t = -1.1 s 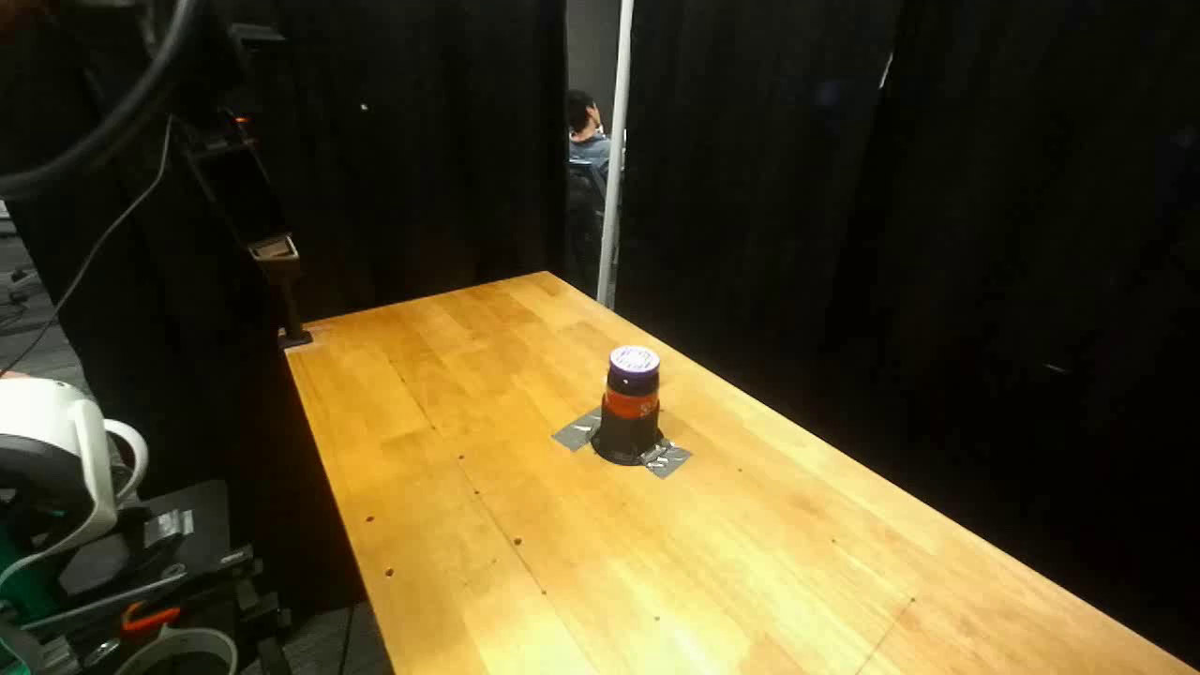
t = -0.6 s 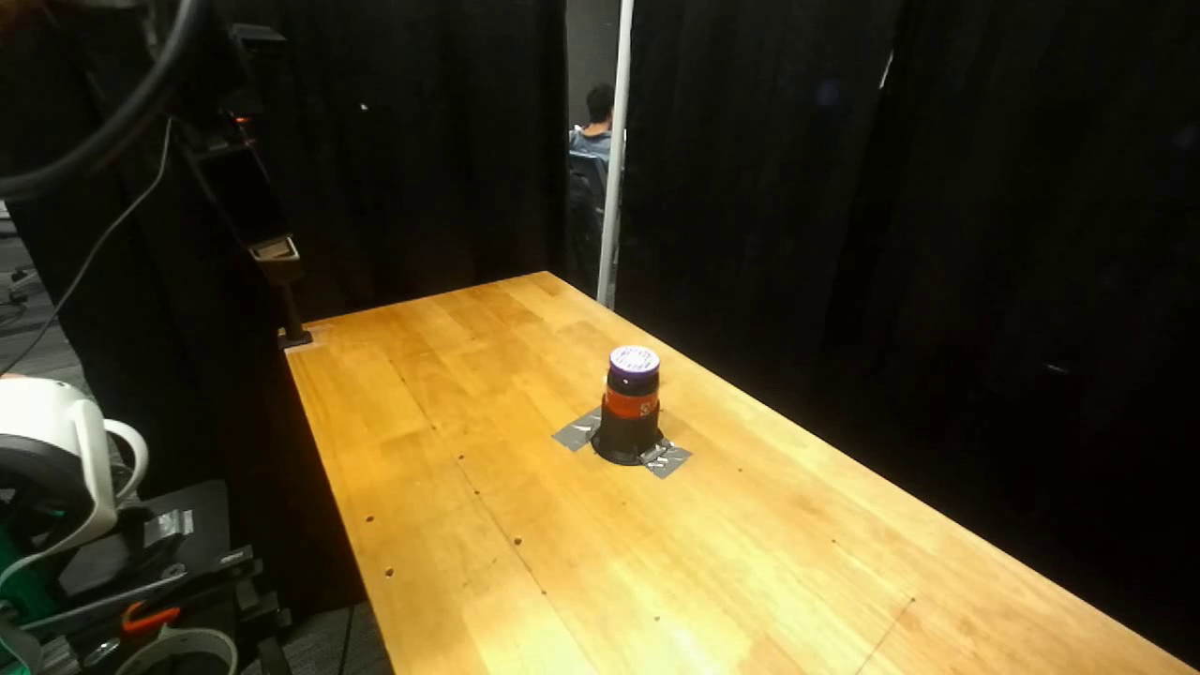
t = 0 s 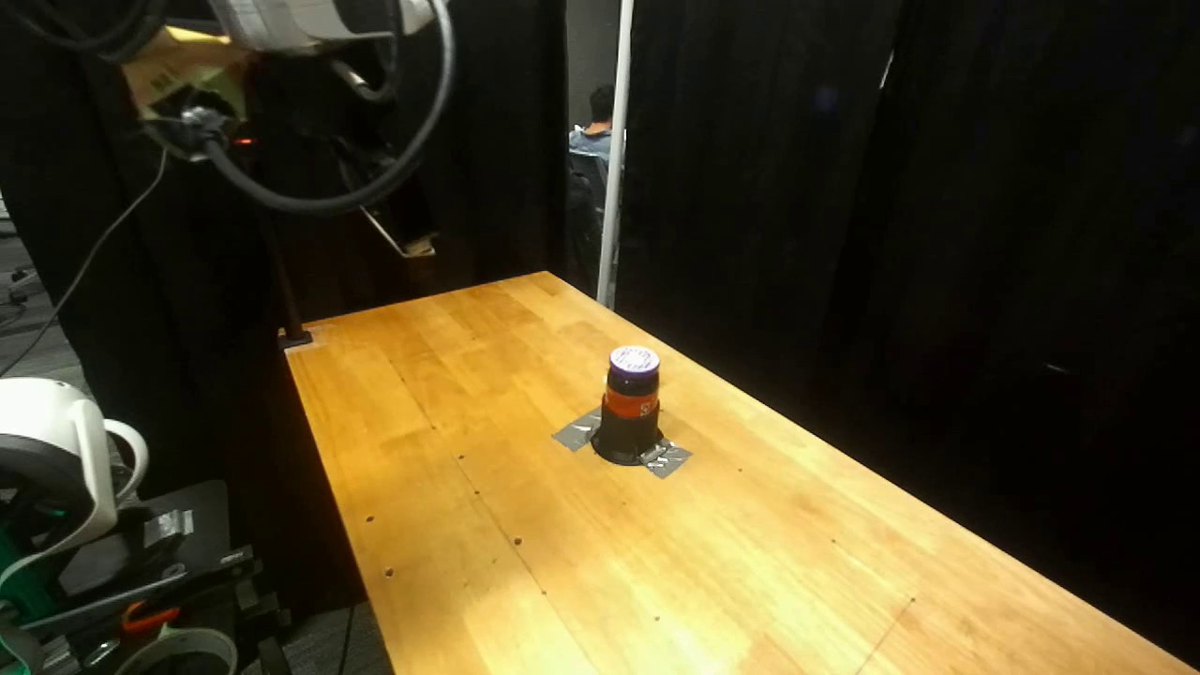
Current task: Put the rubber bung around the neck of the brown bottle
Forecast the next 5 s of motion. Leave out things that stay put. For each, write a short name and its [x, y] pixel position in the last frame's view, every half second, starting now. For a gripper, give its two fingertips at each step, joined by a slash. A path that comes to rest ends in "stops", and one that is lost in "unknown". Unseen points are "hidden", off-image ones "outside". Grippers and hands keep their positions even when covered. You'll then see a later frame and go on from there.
thin rubber band: [399, 236] [501, 258] [602, 279] [636, 314] [652, 331] [652, 341] [646, 348] [640, 355] [634, 361] [630, 365] [611, 373]
gripper: [427, 269]/[387, 225] [545, 283]/[497, 250] [633, 312]/[581, 287] [663, 344]/[614, 320] [681, 358]/[632, 334] [676, 371]/[629, 346] [664, 373]/[616, 347] [660, 380]/[612, 353] [654, 391]/[606, 364] [649, 394]/[601, 366] [627, 402]/[581, 374]

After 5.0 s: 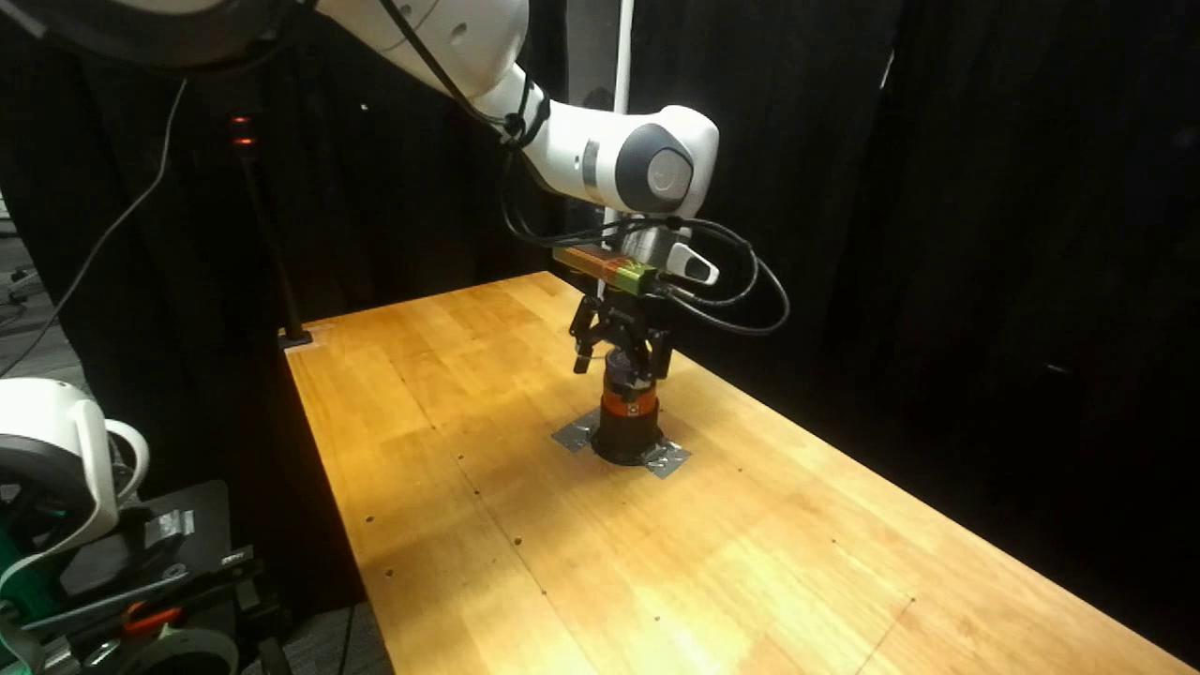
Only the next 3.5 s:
thin rubber band: [611, 373] [606, 382] [608, 383] [610, 384] [614, 383] [626, 385] stops
gripper: [627, 402]/[581, 374] [602, 408]/[563, 380] [579, 414]/[564, 402] [569, 415]/[561, 407] [588, 400]/[579, 394] [598, 368]/[589, 363] [563, 335]/[556, 329] [528, 383]/[513, 364]

